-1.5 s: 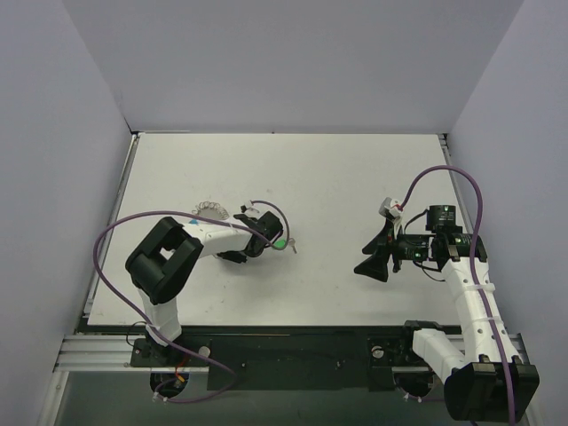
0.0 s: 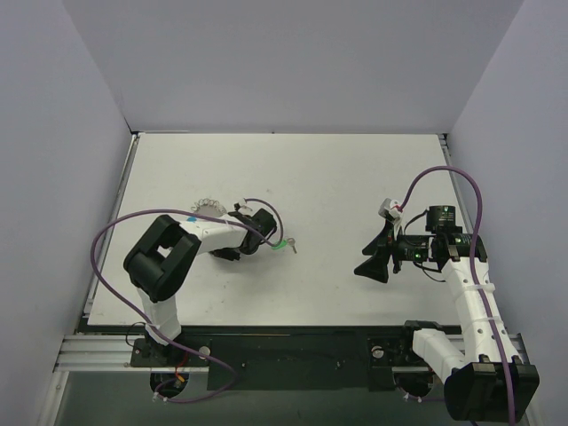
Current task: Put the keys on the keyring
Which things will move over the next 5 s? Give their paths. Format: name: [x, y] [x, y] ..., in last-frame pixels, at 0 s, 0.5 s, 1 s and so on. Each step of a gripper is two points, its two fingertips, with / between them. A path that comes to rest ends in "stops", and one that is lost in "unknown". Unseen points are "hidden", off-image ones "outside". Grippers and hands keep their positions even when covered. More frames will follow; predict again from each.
large keyring with coloured tags: [211, 225] [210, 225] [208, 223] [202, 226] [213, 232] [240, 254] [260, 273] [277, 285] [290, 294] [286, 287] [290, 291]
robot's left gripper: [210, 252]/[214, 253] [210, 251]/[212, 252] [208, 246]/[208, 246] [191, 225]/[191, 225] [200, 217]/[200, 217] [224, 233]/[224, 233] [263, 264]/[263, 264] [283, 273]/[283, 273] stops
robot's right gripper: [355, 270]/[362, 251] [355, 270]/[362, 252] [355, 271]/[362, 252] [355, 272]/[362, 253] [355, 273]/[361, 254] [349, 279]/[346, 251] [330, 282]/[318, 254] [308, 284]/[306, 278] [298, 283]/[296, 277] [299, 285]/[296, 277] [297, 287]/[292, 272]

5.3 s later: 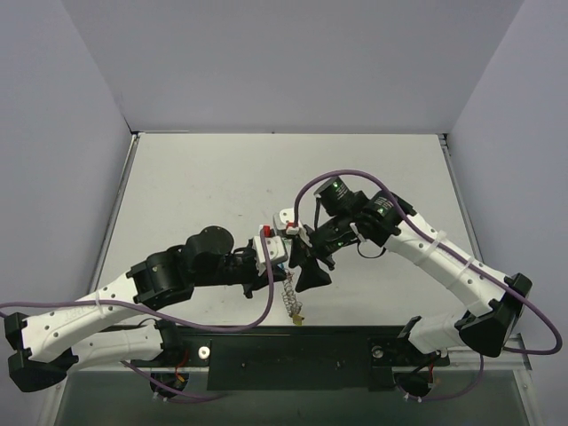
large keyring with coloured tags: [290, 296] [283, 289] [298, 288] [307, 287] [310, 290] [312, 291] [311, 292] [312, 296] [315, 297] stops
robot's left gripper: [286, 276]/[286, 276] [286, 278]/[286, 278] [299, 275]/[299, 275] [309, 272]/[309, 272] [311, 272]/[311, 272] [310, 273]/[310, 273] [313, 276]/[313, 276] [314, 277]/[314, 277] [309, 274]/[312, 280] [307, 273]/[312, 283] [313, 279]/[317, 290]
robot's right gripper: [296, 289]/[289, 268] [323, 288]/[315, 259] [322, 283]/[317, 264] [318, 280]/[314, 268] [315, 277]/[313, 271] [314, 276]/[313, 273] [316, 278]/[315, 276] [316, 284]/[315, 279] stops

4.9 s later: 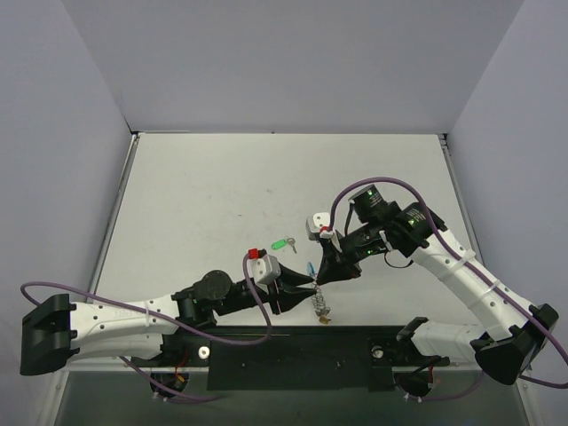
robot's left gripper: [313, 279]/[316, 290] [317, 278]/[319, 283] [315, 277]/[317, 283] [312, 276]/[316, 285] [314, 280]/[316, 282] [315, 280]/[315, 280] [308, 279]/[308, 279] stops
robot's right gripper: [317, 283]/[316, 280] [316, 283]/[316, 281] [316, 282]/[315, 279] [316, 282]/[315, 279] [316, 282]/[315, 279] [316, 283]/[315, 280] [321, 281]/[318, 264] [319, 287]/[315, 271] [317, 285]/[314, 274] stops

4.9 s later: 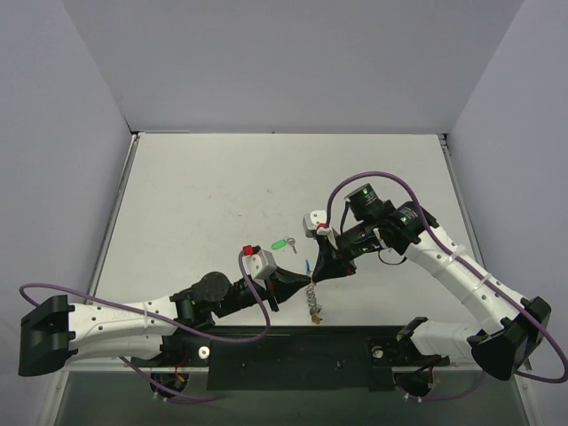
large keyring with coloured tags: [312, 295] [307, 293] [307, 292] [307, 292] [308, 291] [307, 291] [305, 292] [289, 290] [276, 279] [264, 268] [258, 264]
robot's left gripper: [310, 278]/[310, 278] [309, 276]/[310, 278] [309, 273]/[311, 278] [310, 276]/[310, 276] [308, 272]/[308, 274] [308, 274]/[309, 274] [306, 274]/[306, 274] [288, 271]/[288, 271] [265, 238]/[265, 238] [257, 247]/[257, 247] [252, 245]/[252, 245]
robot's right gripper: [313, 280]/[312, 278] [312, 279]/[312, 276] [312, 276]/[312, 274] [312, 276]/[311, 274] [311, 276]/[310, 273] [311, 276]/[310, 274] [314, 280]/[311, 264] [341, 255]/[349, 233] [393, 256]/[406, 248] [403, 256]/[422, 249] [401, 246]/[424, 237]

